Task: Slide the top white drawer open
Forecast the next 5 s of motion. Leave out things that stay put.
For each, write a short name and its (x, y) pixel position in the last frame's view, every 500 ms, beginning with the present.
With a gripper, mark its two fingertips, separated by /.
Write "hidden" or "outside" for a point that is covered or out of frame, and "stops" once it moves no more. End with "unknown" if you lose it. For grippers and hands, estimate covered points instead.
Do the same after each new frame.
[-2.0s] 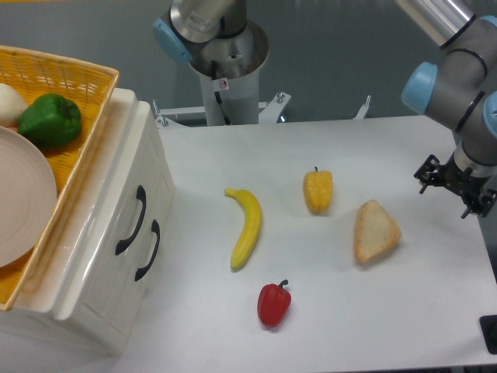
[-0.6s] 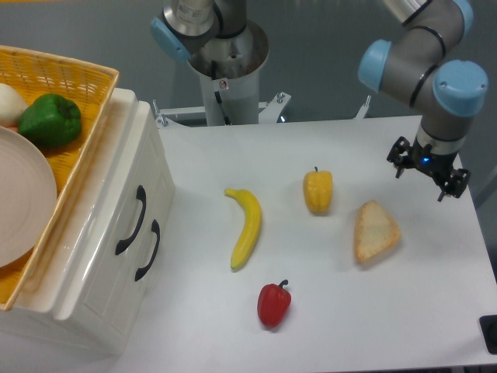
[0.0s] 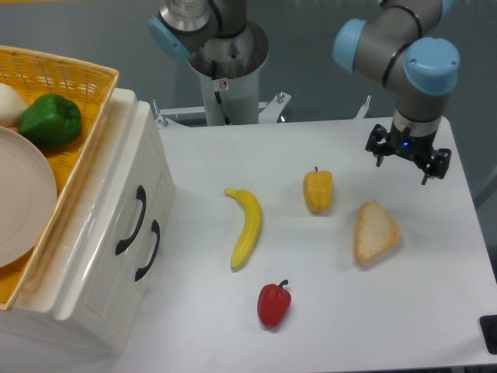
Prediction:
gripper: (423, 180)/(381, 163) (386, 186)/(342, 173) (357, 196)/(312, 184) (306, 216)/(260, 205) (253, 226)/(207, 216) (222, 232)/(176, 219) (200, 231)/(154, 216) (190, 231)/(144, 215) (185, 231)/(139, 215) (181, 233)/(136, 217) (182, 234)/(137, 218)

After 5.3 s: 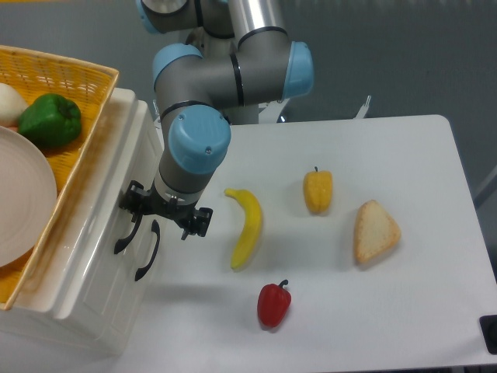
white top drawer: (68, 211) (68, 211) (68, 211) (73, 212) (81, 214) (89, 216) (100, 218) (112, 221) (123, 223) (132, 225) (140, 227)
gripper: (181, 234)/(136, 218) (185, 234)/(140, 217) (185, 235)/(140, 219) (190, 237)/(144, 220) (195, 237)/(150, 221) (206, 240)/(160, 225) (216, 241)/(171, 226) (230, 243)/(184, 229) (241, 244)/(194, 231) (248, 244)/(202, 231) (260, 243)/(214, 231)

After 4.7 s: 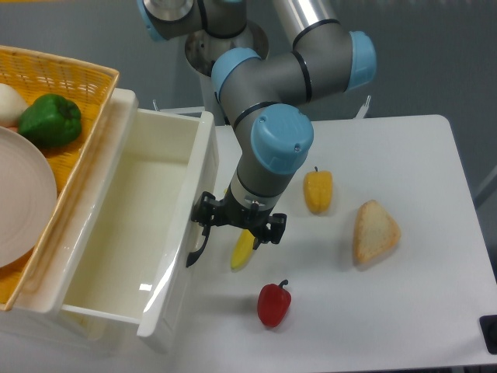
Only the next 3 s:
gripper: (254, 243)/(208, 231) (262, 243)/(215, 231) (257, 248)/(212, 237) (263, 248)/(219, 238) (287, 248)/(241, 239) (338, 240)/(291, 231) (400, 225)/(356, 209)

